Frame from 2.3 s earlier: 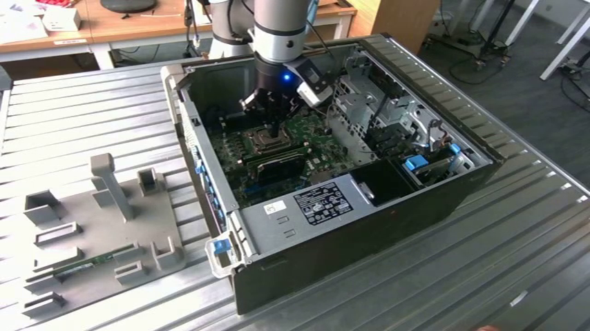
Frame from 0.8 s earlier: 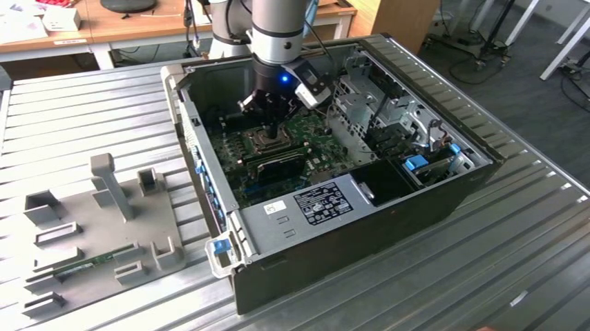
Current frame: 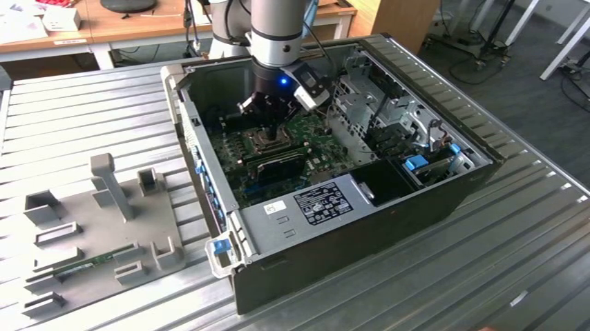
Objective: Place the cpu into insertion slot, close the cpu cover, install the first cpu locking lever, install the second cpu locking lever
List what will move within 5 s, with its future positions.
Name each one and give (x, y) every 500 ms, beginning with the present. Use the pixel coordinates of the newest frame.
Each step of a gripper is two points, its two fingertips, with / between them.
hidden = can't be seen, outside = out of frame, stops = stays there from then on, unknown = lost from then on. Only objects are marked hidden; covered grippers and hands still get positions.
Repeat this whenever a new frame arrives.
gripper: (273, 136)/(273, 136) (273, 136)/(273, 136) (273, 136)/(273, 136) (273, 136)/(273, 136) (272, 138)/(272, 138) (270, 140)/(270, 140) (267, 142)/(267, 142) (265, 144)/(265, 144) (263, 146)/(263, 146) stops

